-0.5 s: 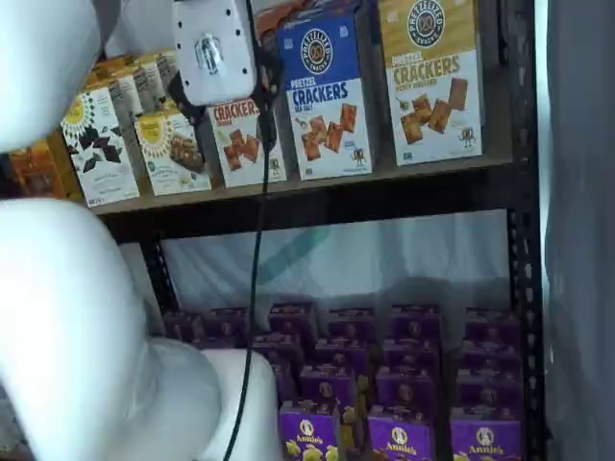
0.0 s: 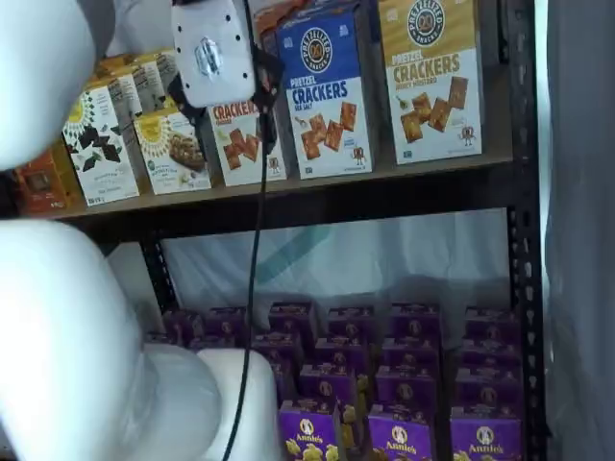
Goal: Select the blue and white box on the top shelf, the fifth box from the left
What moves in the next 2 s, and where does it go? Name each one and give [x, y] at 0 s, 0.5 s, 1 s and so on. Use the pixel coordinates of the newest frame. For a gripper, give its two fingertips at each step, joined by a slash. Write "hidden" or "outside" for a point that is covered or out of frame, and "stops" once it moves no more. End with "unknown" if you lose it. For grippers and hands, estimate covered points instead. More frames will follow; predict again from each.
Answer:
white gripper with black fingers: [209, 162]/[270, 154] [225, 159]/[283, 152] [250, 129]/[306, 116] [254, 104]/[310, 91] [258, 79]/[315, 65]

